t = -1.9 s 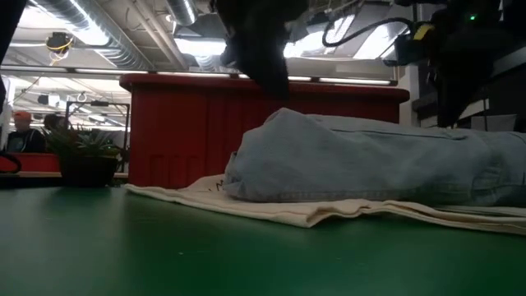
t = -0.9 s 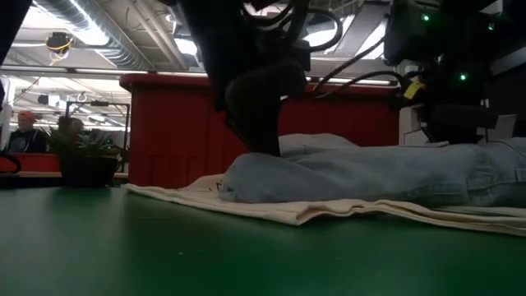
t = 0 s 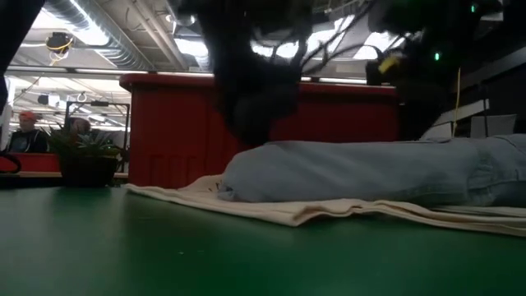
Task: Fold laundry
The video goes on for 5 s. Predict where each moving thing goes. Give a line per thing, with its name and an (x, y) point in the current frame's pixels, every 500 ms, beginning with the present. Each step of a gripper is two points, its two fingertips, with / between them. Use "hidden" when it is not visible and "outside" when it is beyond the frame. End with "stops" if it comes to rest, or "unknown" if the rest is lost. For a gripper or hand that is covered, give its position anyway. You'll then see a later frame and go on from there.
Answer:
light blue jeans: (378, 171) (376, 173) (377, 172) (377, 172) (384, 173) (393, 173) (394, 173) (394, 173) (394, 177) (393, 179) (398, 177)
cream canvas tote bag: (316, 203) (313, 202) (314, 202) (314, 202) (323, 203) (333, 204) (335, 204) (335, 204) (335, 204) (334, 205) (340, 206)
left gripper: (261, 151)/(255, 148) (256, 164)/(250, 160) (304, 110)/(298, 107) (292, 154)/(285, 151) (295, 159)/(288, 156) (301, 154)/(295, 151) (294, 146)/(287, 143) (283, 137)/(276, 136) (278, 166)/(270, 162) (258, 171)/(250, 167) (253, 141)/(247, 139)
right gripper: (405, 148)/(413, 148) (420, 164)/(428, 164) (400, 141)/(406, 138) (415, 156)/(422, 156) (424, 161)/(432, 161) (432, 162)/(441, 162) (429, 154)/(436, 155) (423, 144)/(429, 146) (436, 167)/(445, 169) (436, 173)/(445, 175) (443, 175)/(452, 177)

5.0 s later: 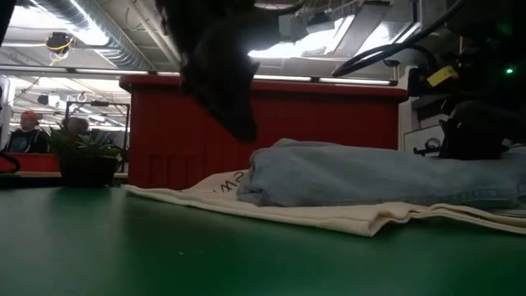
light blue jeans: (398, 177) (399, 175) (415, 178) (415, 177) (413, 177) (403, 179) stops
cream canvas tote bag: (340, 206) (340, 206) (355, 206) (355, 206) (353, 206) (345, 206) stops
left gripper: (253, 141)/(247, 139) (296, 125)/(286, 126) (267, 166)/(260, 164) (271, 154)/(264, 152) (298, 123)/(289, 124) (275, 176)/(266, 171) (301, 123)/(292, 123) (316, 151)/(307, 150) (320, 168)/(309, 166) (334, 155)/(322, 155) (369, 112)/(354, 114)
right gripper: (443, 175)/(452, 177) (437, 155)/(445, 157) (476, 174)/(486, 177) (470, 159)/(480, 163) (455, 133)/(464, 136) (459, 150)/(472, 151) (446, 106)/(457, 109) (461, 152)/(474, 155) (465, 172)/(479, 176) (467, 162)/(482, 168) (474, 126)/(489, 134)

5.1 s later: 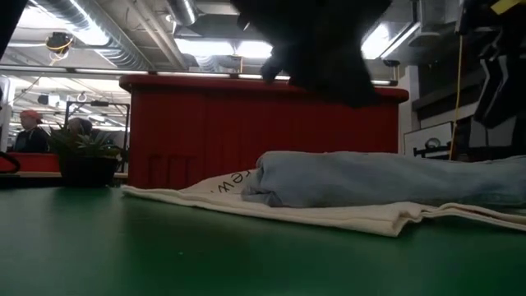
left gripper: (376, 103)/(360, 106) (388, 80)/(370, 86) (400, 58)/(381, 65) (403, 53)/(383, 61) (403, 53)/(383, 61) (403, 53)/(383, 61) (403, 53)/(383, 61) (403, 53)/(383, 60) (406, 49)/(386, 57) (374, 43)/(357, 49) (335, 37)/(320, 41)
right gripper: (475, 118)/(490, 127) (478, 120)/(494, 128) (481, 122)/(499, 129) (482, 123)/(500, 129) (481, 123)/(499, 128) (458, 110)/(473, 109) outside outside outside outside (358, 94)/(370, 94)

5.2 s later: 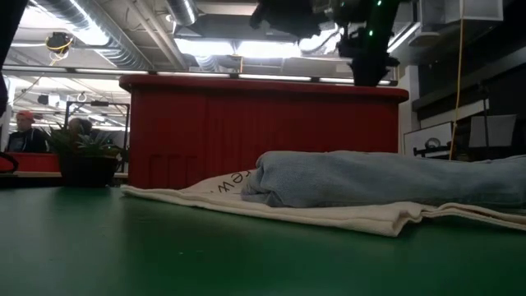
left gripper: (319, 35)/(306, 38) (315, 41)/(303, 45) (313, 44)/(302, 47) (308, 37)/(297, 40) (300, 29)/(289, 33) (297, 20)/(286, 25) (316, 16)/(307, 22) (327, 33)/(316, 38) (326, 37)/(315, 42) (319, 42)/(309, 46) (311, 35)/(304, 37)
right gripper: (358, 94)/(370, 94) (342, 120)/(359, 120) (341, 137)/(353, 137) (341, 125)/(348, 125) (335, 76)/(341, 77) (328, 31)/(334, 33) (325, 31)/(331, 33) (325, 31)/(331, 33) (324, 31)/(330, 33) (322, 31)/(328, 32) (320, 29)/(327, 32)

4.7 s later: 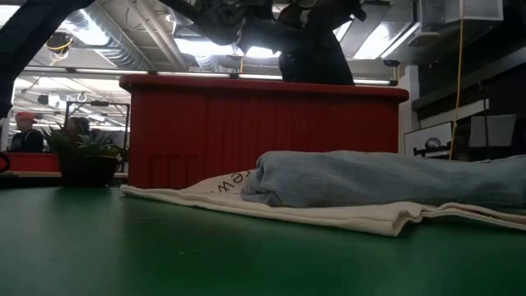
black Puma boxer briefs: (317, 84) (316, 81) (302, 76) (289, 72) (273, 67) (264, 66) (258, 66) (252, 63) (249, 60) stops
left gripper: (316, 44)/(307, 48) (307, 28)/(302, 30) (288, 17)/(282, 19) (268, 6)/(262, 7) (253, 0)/(248, 0) (250, 0)/(244, 0) (248, 0)/(242, 0) (242, 0)/(236, 0) outside outside outside
right gripper: (321, 30)/(326, 32) (319, 29)/(327, 31) (326, 34)/(334, 38) (333, 38)/(340, 45) (337, 42)/(343, 51) (333, 56)/(350, 77) (318, 66)/(338, 96) (305, 68)/(315, 94) (296, 79)/(308, 95) (290, 78)/(299, 92) (287, 63)/(293, 75)

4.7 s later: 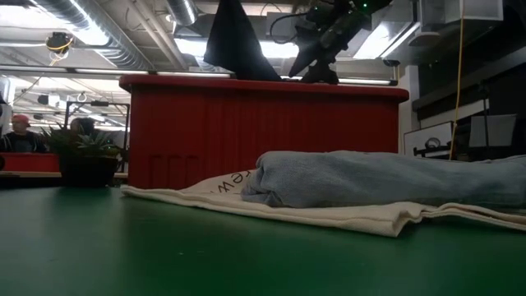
black Puma boxer briefs: (247, 60) (252, 58) (255, 53) (252, 38) (265, 30) (282, 24) (297, 23) (309, 22) (322, 21) (336, 28) (340, 53)
right gripper: (289, 76)/(296, 91) (285, 55)/(290, 63) (282, 37)/(286, 41) outside outside outside outside outside outside outside outside

